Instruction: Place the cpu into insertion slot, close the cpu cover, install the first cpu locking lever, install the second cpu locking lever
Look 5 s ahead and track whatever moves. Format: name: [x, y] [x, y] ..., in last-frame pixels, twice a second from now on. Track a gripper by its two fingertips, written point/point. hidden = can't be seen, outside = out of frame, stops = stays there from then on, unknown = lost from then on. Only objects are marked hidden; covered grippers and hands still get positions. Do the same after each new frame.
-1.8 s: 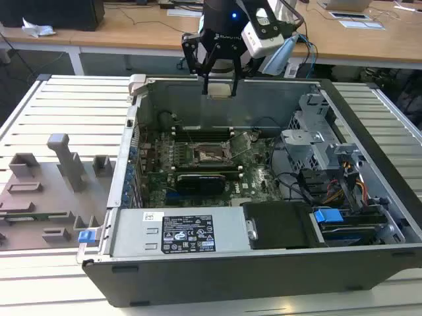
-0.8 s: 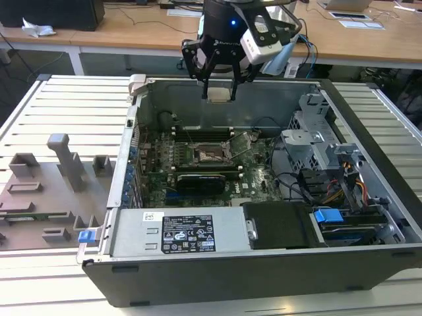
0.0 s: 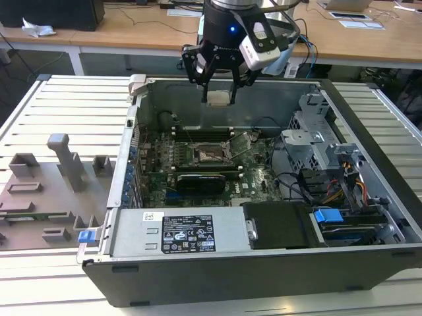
silver square CPU: [218, 99] [218, 102] [218, 105] [217, 107] [217, 109] [217, 112] [217, 113] [216, 115] [216, 117] [216, 120] [216, 123]
gripper: [229, 102]/[206, 101] [229, 105]/[206, 104] [228, 109]/[206, 108] [228, 111]/[206, 110] [228, 112]/[206, 111] [227, 114]/[205, 113] [227, 116]/[205, 115] [227, 118]/[205, 117] [227, 119]/[205, 118] [226, 123]/[205, 122] [226, 125]/[205, 125]

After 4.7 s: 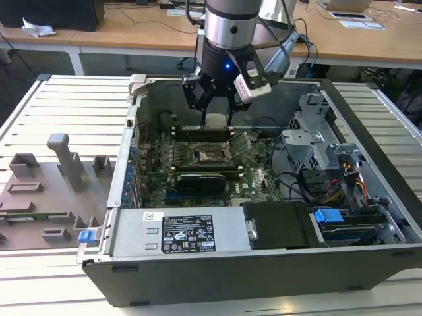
silver square CPU: [216, 121] [216, 124] [216, 126] [216, 128] [216, 131] [217, 133] stops
gripper: [226, 124]/[205, 123] [226, 127]/[205, 126] [225, 130]/[205, 129] [226, 131]/[205, 130] [226, 132]/[206, 132] [226, 135]/[206, 134] [227, 138]/[207, 137] stops

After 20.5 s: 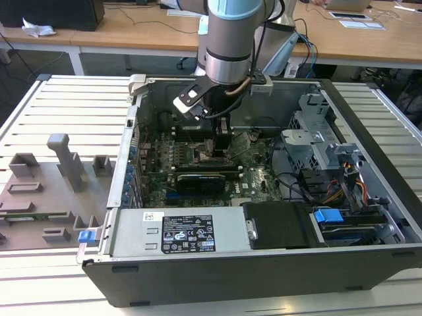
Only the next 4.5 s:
gripper: [217, 155]/[215, 142] [216, 156]/[214, 142] [214, 155]/[213, 142] [212, 159]/[211, 145] [212, 160]/[210, 147] [211, 160]/[210, 147] [211, 161]/[210, 147] [212, 162]/[210, 146] [212, 160]/[210, 145] [211, 153]/[210, 145]

